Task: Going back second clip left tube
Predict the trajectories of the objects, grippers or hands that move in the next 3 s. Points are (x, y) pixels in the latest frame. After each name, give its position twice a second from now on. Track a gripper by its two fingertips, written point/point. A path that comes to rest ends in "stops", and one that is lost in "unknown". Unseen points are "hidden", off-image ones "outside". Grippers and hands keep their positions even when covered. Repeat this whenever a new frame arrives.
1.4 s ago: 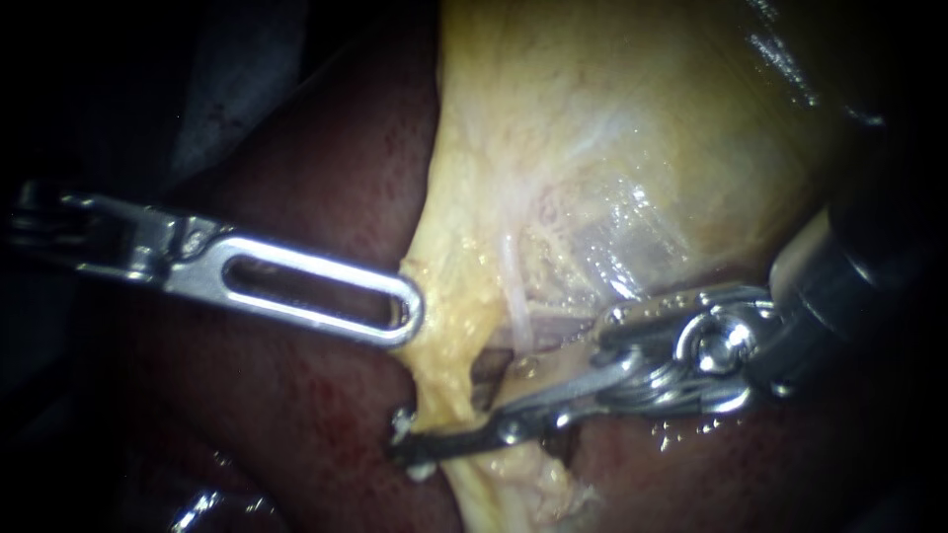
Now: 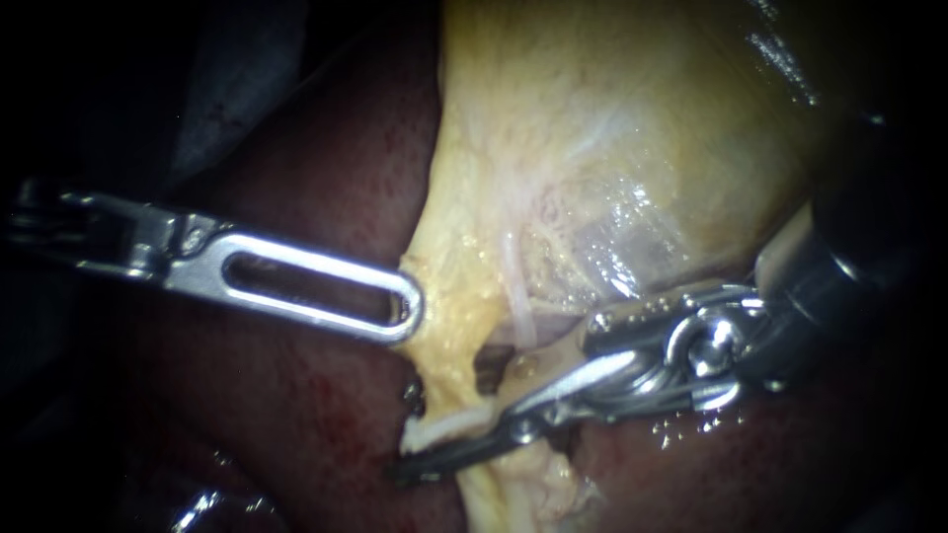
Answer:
white plastic clip: (449, 425) (440, 422) (453, 422) (452, 422) (452, 422) (478, 426) (502, 435)
white plastic clip: (464, 449) (456, 446) (468, 447) (468, 446) (468, 446) (492, 452) (508, 460)
yellow gallbladder with tubes: (618, 181) (618, 181) (618, 181) (618, 181) (618, 181) (631, 179) (643, 182)
left gripper: (424, 311)/(415, 293) (422, 311)/(413, 293) (422, 311)/(413, 293) (422, 311)/(413, 293) (422, 311)/(413, 293) (464, 314)/(455, 298) (514, 321)/(505, 311)
right gripper: (410, 394)/(394, 472) (398, 401)/(378, 486) (449, 375)/(432, 457) (576, 312)/(570, 401) (661, 253)/(665, 343) (667, 255)/(671, 346) (674, 253)/(677, 342)

